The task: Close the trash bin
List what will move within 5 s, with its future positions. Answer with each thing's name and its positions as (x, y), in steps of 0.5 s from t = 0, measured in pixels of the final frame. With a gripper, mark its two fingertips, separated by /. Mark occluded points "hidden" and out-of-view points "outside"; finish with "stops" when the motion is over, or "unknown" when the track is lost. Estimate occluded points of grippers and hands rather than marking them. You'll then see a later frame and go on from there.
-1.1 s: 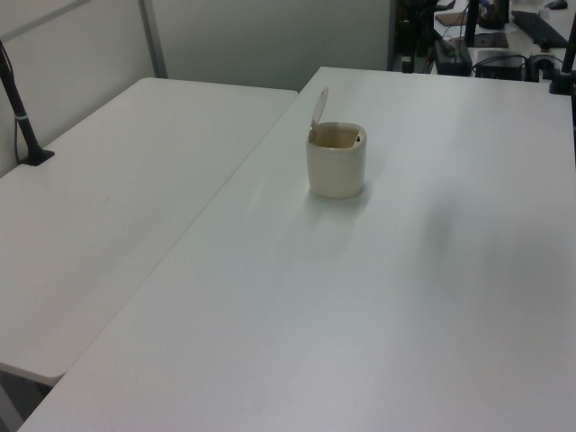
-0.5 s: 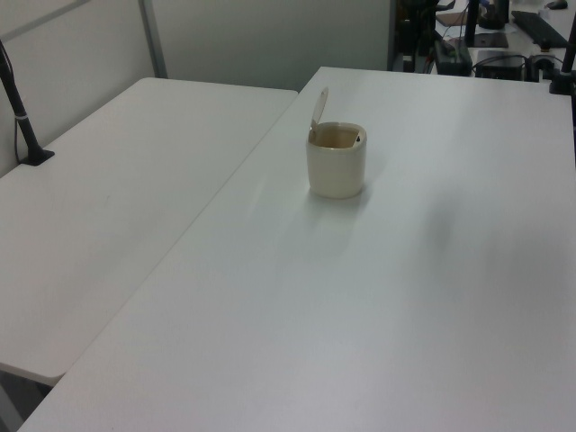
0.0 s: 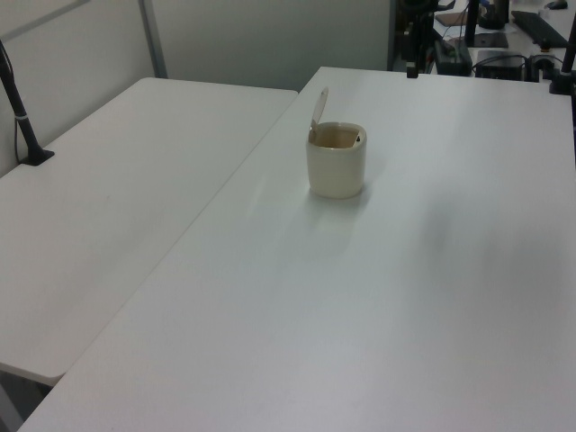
cream trash bin lid: (319, 112) (319, 112) (319, 112) (319, 112) (319, 112) (323, 116) (332, 128) (336, 135) stops
gripper: (420, 69)/(412, 78) (400, 80)/(400, 81) (352, 55)/(352, 55) (317, 70)/(317, 70) (309, 93)/(309, 93) (322, 104)/(321, 104) (339, 126)/(338, 126) (342, 138)/(342, 138) (342, 139)/(341, 139) (350, 129)/(350, 129) (391, 89)/(382, 99)

